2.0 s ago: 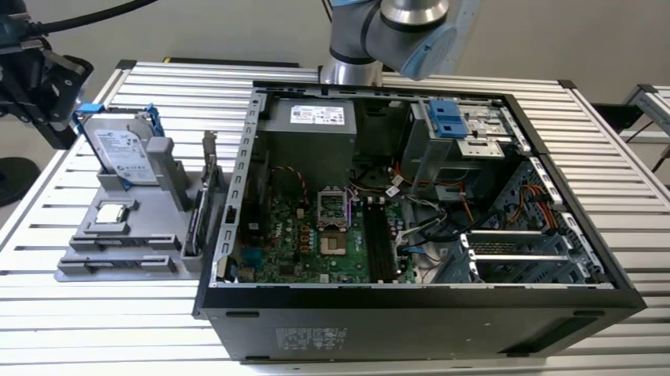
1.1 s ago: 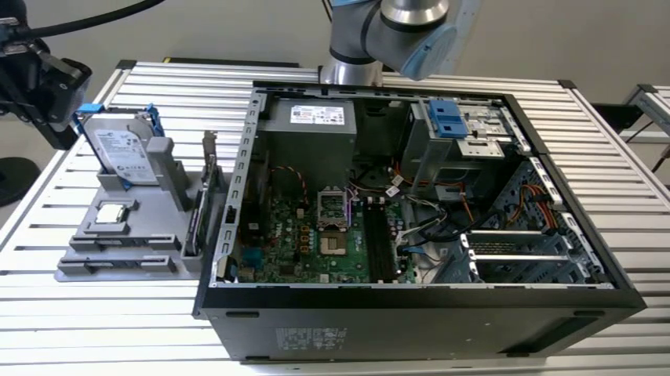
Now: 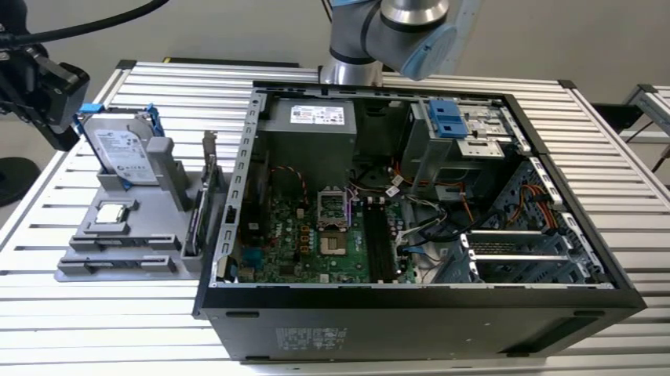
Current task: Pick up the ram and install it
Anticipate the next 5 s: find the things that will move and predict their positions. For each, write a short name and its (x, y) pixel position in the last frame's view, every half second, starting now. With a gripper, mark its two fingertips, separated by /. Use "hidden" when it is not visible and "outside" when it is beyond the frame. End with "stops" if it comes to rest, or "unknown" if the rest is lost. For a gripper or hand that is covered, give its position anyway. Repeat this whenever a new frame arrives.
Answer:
gripper: (68, 145)/(68, 145) (69, 147)/(69, 147) (70, 149)/(70, 149) (72, 150)/(72, 150) (73, 152)/(73, 152) (74, 153)/(74, 153) (74, 155)/(74, 155) stops

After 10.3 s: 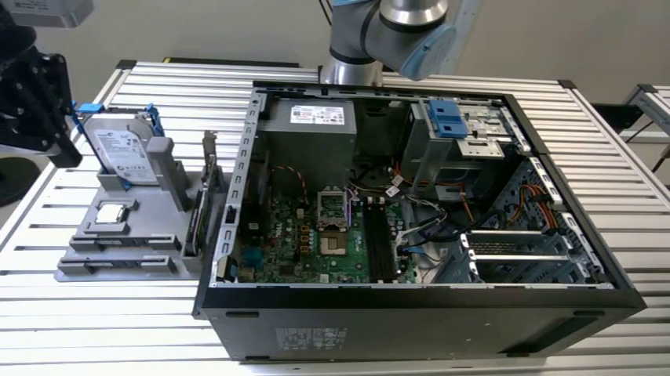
gripper: (69, 164)/(69, 164) (68, 164)/(68, 164) (67, 165)/(67, 165) (67, 165)/(67, 165) (67, 165)/(67, 165) (35, 187)/(81, 129) stops

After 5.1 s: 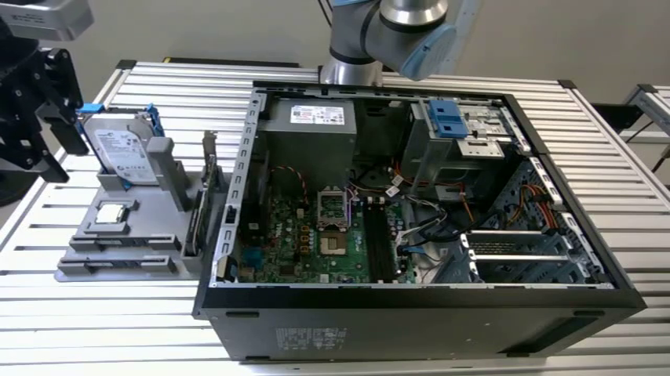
gripper: (38, 190)/(82, 132) (40, 191)/(82, 133) (40, 192)/(83, 134) (41, 193)/(83, 135) (41, 193)/(83, 135) (43, 195)/(85, 137) (45, 197)/(86, 139) (47, 199)/(87, 141) (49, 201)/(88, 143) stops

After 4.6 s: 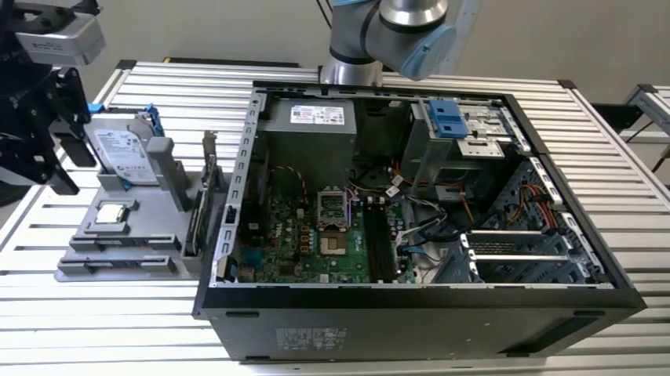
gripper: (51, 203)/(89, 145) (53, 205)/(90, 147) (55, 206)/(91, 149) (56, 208)/(92, 151) (58, 209)/(93, 152) (59, 211)/(94, 154) (61, 213)/(95, 155) (62, 214)/(96, 157) (64, 215)/(97, 158) stops

